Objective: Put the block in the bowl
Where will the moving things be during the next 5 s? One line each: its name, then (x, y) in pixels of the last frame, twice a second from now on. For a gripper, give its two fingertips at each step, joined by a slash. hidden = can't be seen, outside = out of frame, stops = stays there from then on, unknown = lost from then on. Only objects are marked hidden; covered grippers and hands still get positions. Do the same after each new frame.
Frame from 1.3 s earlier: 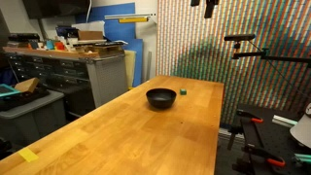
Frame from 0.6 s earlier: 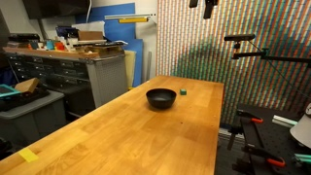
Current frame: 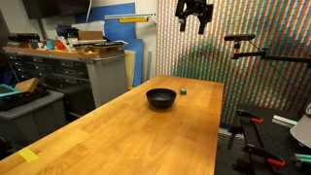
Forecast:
green block: (183, 92) (183, 92) (183, 92) (183, 92) (183, 92) (183, 92) (183, 92) (183, 92) (183, 92) (181, 85) (175, 76)
gripper: (200, 34)/(183, 32) (201, 44)/(185, 43) (198, 58)/(184, 57) (194, 71)/(180, 72) (192, 78)/(179, 78) (190, 83)/(177, 84) (190, 88)/(178, 89) (188, 92)/(179, 92) (185, 92)/(180, 92) (183, 86)/(178, 87) (179, 75)/(173, 76)

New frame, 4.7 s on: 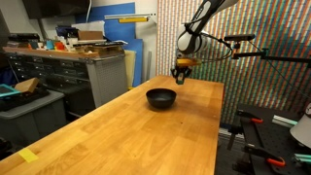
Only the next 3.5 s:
green block: (180, 82) (173, 73) (169, 81) (166, 89) (163, 96) (161, 99) stops
gripper: (182, 82)/(177, 83) (176, 73)/(170, 74) (167, 76)/(161, 77) (166, 87)/(160, 88) (165, 96)/(159, 98) (165, 93)/(154, 96) (164, 80)/(151, 82) (167, 68)/(154, 70)

